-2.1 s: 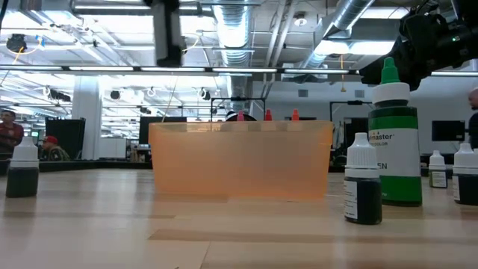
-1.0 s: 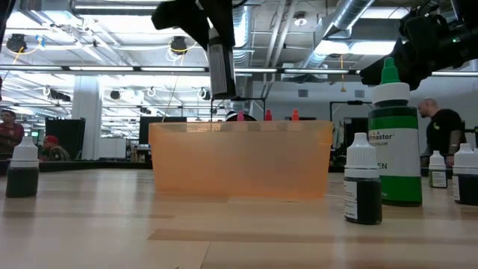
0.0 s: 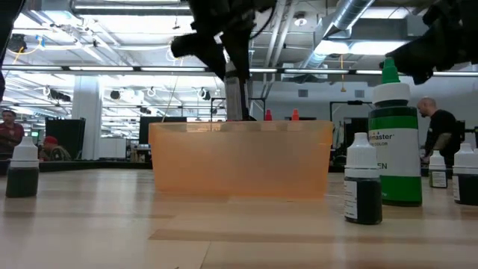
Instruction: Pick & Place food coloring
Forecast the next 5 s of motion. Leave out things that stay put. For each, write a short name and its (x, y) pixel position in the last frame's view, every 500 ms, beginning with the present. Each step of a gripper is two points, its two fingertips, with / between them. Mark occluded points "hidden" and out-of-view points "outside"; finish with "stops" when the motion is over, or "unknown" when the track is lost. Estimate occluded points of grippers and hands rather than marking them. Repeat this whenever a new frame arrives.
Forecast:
large black food coloring bottle: (234, 91) (234, 124) (233, 140) (232, 145) stops
robot's left gripper: (232, 83)/(246, 78) (234, 120)/(248, 120) (229, 137)/(242, 139) (228, 137)/(242, 139) (219, 138)/(235, 142) (217, 135)/(238, 139) (189, 95)/(209, 101) (178, 76)/(197, 82) (151, 76)/(170, 77) (126, 106)/(143, 98) (118, 101)/(130, 89)
robot's right gripper: (385, 58)/(379, 67) (384, 59)/(380, 68) (385, 59)/(380, 68) (384, 60)/(379, 68) (384, 60)/(379, 68) (384, 60)/(379, 68) (384, 60)/(379, 68) (384, 60)/(379, 68) (389, 46)/(381, 57) (375, 21)/(365, 35) outside/(366, 6)

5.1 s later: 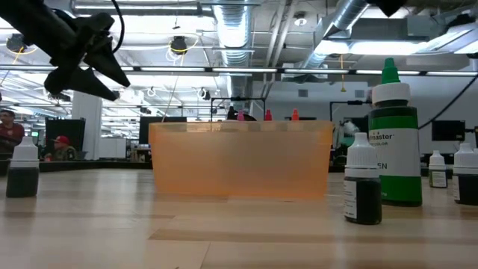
large green food coloring bottle: (394, 136) (394, 136) (394, 136) (394, 136) (388, 136) (375, 135) (373, 136) (370, 135) (367, 135) (364, 135) (363, 135)
robot's left gripper: (118, 98)/(130, 85) (126, 79)/(133, 66) (119, 52)/(120, 34) (111, 55)/(108, 36) (111, 58)/(106, 39) (111, 58)/(106, 40) (110, 57)/(104, 38) (110, 57)/(104, 38) (111, 59)/(106, 41) (117, 77)/(111, 60) (116, 78)/(110, 60)
robot's right gripper: outside/(367, 1) outside (400, 22)/(385, 45) (400, 65)/(387, 84) (388, 90)/(378, 104) (381, 115)/(371, 128) (380, 119)/(370, 130) (376, 118)/(369, 132) (368, 118)/(363, 131) stops

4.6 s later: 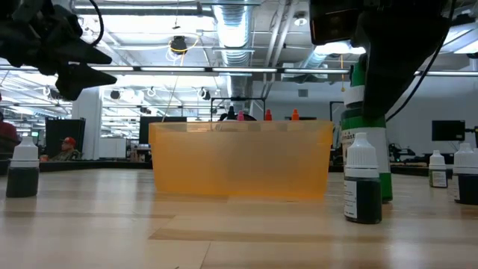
large green food coloring bottle: (364, 135) (363, 135) (373, 132) (359, 56) (307, 22) (271, 63) (262, 117) (266, 142) (267, 148) stops
robot's right gripper: (369, 119)/(364, 130) (367, 120)/(364, 131) (374, 117)/(372, 127) (364, 43)/(364, 61) outside/(303, 22) (267, 53)/(272, 67) (258, 107)/(264, 112) (262, 135)/(268, 136) (261, 139)/(267, 140) (263, 140)/(271, 142) (274, 111)/(278, 114)

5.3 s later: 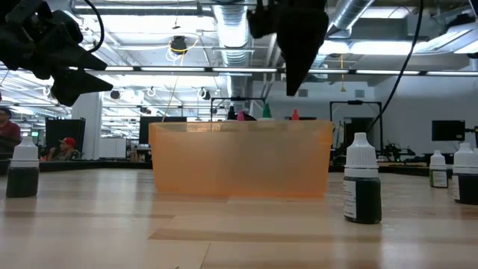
robot's left gripper: (113, 86)/(106, 68) (109, 95)/(103, 77) (112, 49)/(93, 25) (112, 43)/(93, 17) (114, 46)/(98, 19) (115, 48)/(100, 22) (114, 52)/(99, 27) stops
robot's right gripper: (290, 96)/(291, 97) (309, 62)/(311, 62) (364, 48)/(362, 54) (434, 57)/(422, 68) outside/(459, 95) (464, 98)/(448, 102) (447, 126)/(431, 123) (453, 135)/(435, 132) (458, 122)/(441, 124) (463, 134)/(444, 137) (446, 159)/(430, 157)

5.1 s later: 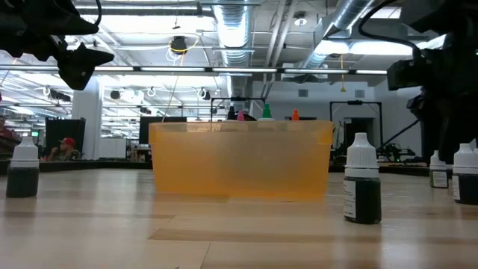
small white-capped dropper bottle: (438, 170) (438, 170) (438, 170) (438, 170) (438, 170) (438, 170) (438, 161) (382, 106) (385, 111) (322, 76) (273, 84)
robot's left gripper: (114, 55)/(98, 31) (113, 57)/(98, 33) (113, 57)/(98, 33) (113, 57)/(98, 33) (113, 57)/(98, 33) (113, 57)/(98, 33) (113, 57)/(98, 33) (111, 55)/(93, 30) (109, 53)/(89, 28) stops
robot's right gripper: (444, 160)/(428, 158) (440, 160)/(429, 160) (446, 162)/(438, 164) (457, 183)/(448, 182) (437, 177)/(432, 176) (437, 177)/(433, 176) (439, 169)/(435, 169) (381, 111)/(379, 114) (385, 118)/(383, 120) (319, 78)/(316, 83) (271, 87)/(269, 92)

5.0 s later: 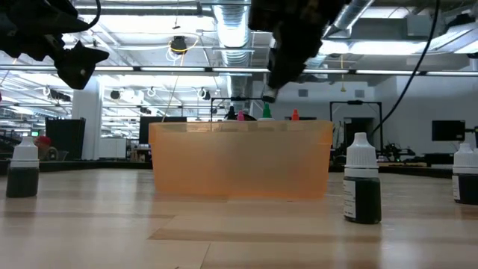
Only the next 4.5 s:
small white-capped dropper bottle: (273, 84) (261, 111) hidden hidden hidden hidden hidden hidden hidden hidden
robot's left gripper: (108, 53)/(88, 28) (99, 60)/(74, 34) (92, 65)/(65, 39) (91, 68)/(64, 42) (91, 69)/(63, 43) (91, 69)/(63, 44) (91, 68)/(64, 42) (105, 77)/(88, 53) (111, 73)/(96, 47) (132, 59)/(120, 30)
robot's right gripper: (271, 87)/(269, 92) (245, 112)/(246, 115) (275, 144)/(277, 145) (279, 158)/(281, 158) (277, 159)/(279, 159) (275, 146)/(278, 148) (289, 76)/(292, 80) (331, 76)/(333, 82) (343, 46)/(343, 56) (366, 6)/(360, 20)

